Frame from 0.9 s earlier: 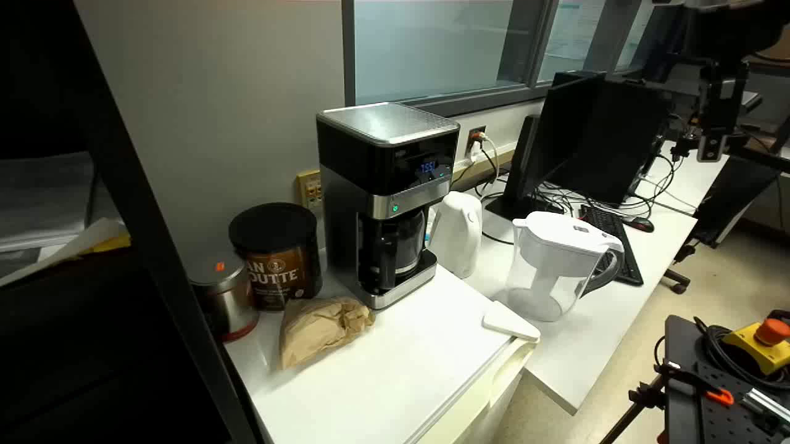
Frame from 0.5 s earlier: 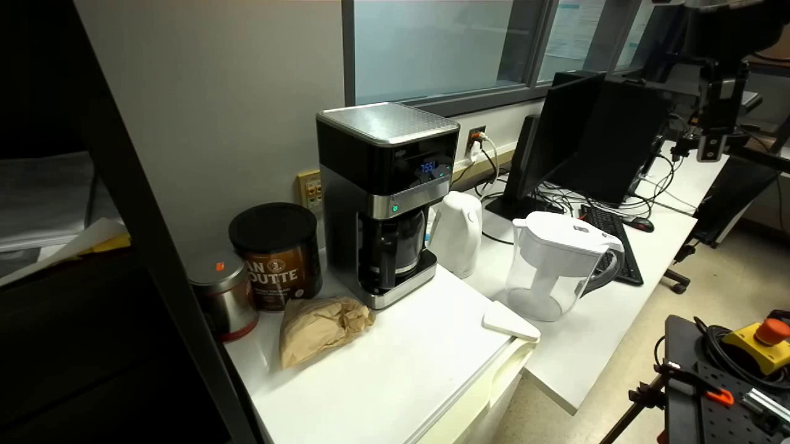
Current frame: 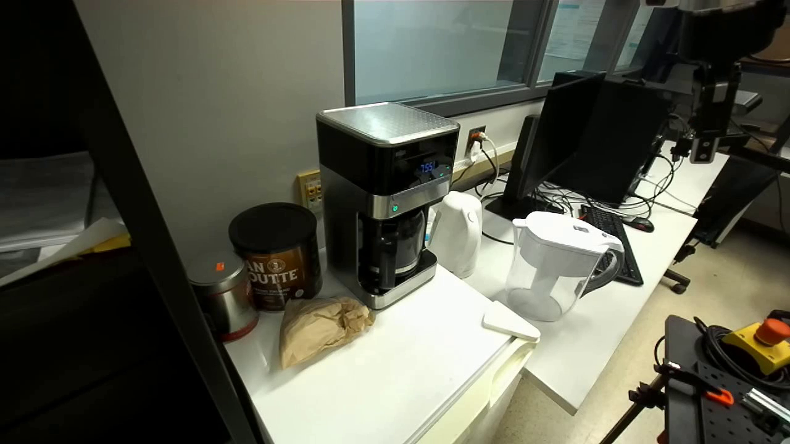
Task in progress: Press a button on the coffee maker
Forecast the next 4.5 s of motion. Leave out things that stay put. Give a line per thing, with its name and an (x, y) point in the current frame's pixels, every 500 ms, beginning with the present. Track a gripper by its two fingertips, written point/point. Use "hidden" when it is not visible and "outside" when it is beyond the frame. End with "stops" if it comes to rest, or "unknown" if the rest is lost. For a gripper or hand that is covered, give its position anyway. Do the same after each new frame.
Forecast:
gripper: (700, 128)/(698, 160) (644, 143)/(654, 177) (581, 167)/(587, 182) (527, 177)/(527, 177) (486, 179)/(486, 179) (456, 182)/(456, 183) (442, 186)/(442, 186) (443, 186)/(443, 187) (471, 197)/(472, 198) (496, 200)/(496, 200)

